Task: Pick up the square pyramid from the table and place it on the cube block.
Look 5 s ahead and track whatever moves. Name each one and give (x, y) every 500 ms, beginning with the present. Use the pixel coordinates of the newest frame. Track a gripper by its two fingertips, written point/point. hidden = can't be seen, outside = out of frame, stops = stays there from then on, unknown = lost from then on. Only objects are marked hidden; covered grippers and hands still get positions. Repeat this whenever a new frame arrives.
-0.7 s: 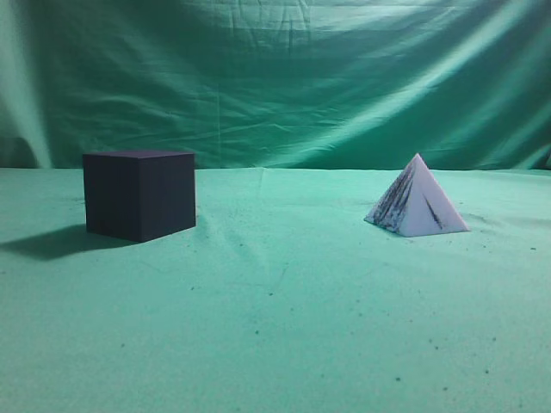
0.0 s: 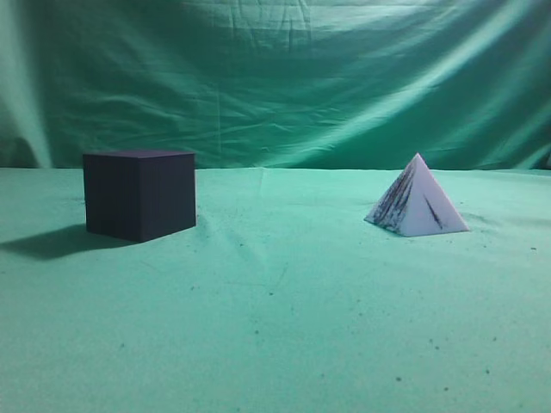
white marbled square pyramid: (417, 204) (417, 204) (417, 204) (417, 204) (417, 204) (417, 204) (417, 204) (417, 204) (409, 169) (392, 100) (253, 70)
black robot gripper: outside outside outside outside (413, 83)/(446, 89) (406, 122)/(449, 123) (397, 170)/(452, 165) (388, 217)/(456, 206) (379, 188)/(445, 173) (365, 115)/(424, 101) (227, 81)/(287, 68)

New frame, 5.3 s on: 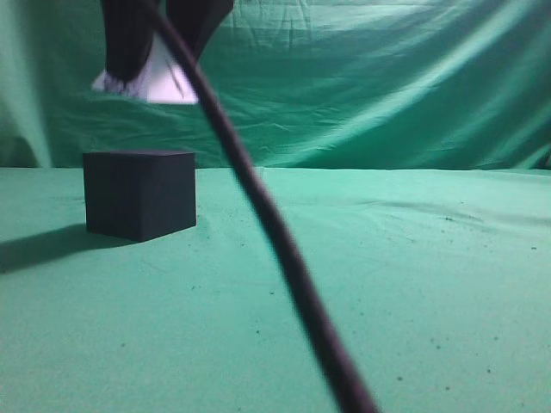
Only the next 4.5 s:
white marbled square pyramid: (148, 73) (147, 115) (143, 121) (140, 126) stops
black robot gripper: (122, 80)/(184, 67) (112, 109)/(179, 96) (93, 71)/(177, 59) (77, 40)/(176, 30) outside outside outside outside outside outside

